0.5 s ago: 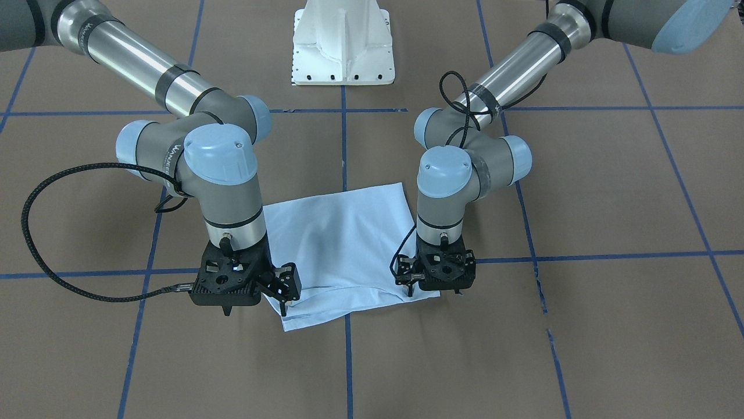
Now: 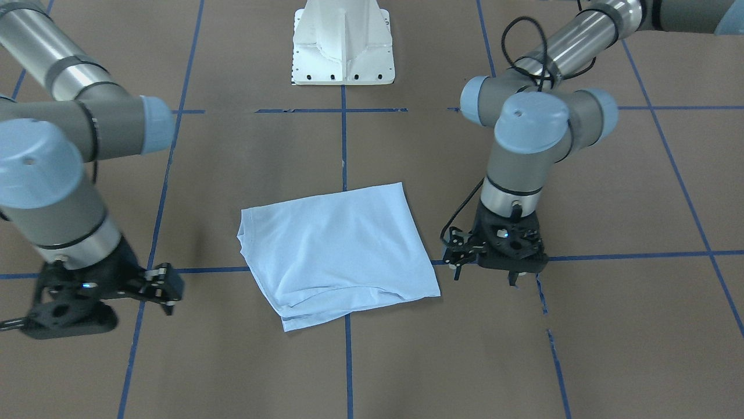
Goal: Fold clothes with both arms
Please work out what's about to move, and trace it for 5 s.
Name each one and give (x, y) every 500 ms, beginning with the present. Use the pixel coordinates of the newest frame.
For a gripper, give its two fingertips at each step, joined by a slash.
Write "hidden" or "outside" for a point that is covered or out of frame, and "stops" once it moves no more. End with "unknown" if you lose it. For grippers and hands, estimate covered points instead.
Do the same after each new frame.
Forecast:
robot's left gripper: (505, 283)/(455, 278) (635, 232)/(575, 219) outside/(729, 176) outside outside/(743, 138) outside/(742, 134) outside/(742, 134) outside/(742, 132) stops
robot's right gripper: (176, 311)/(115, 317) outside outside outside outside outside outside outside stops

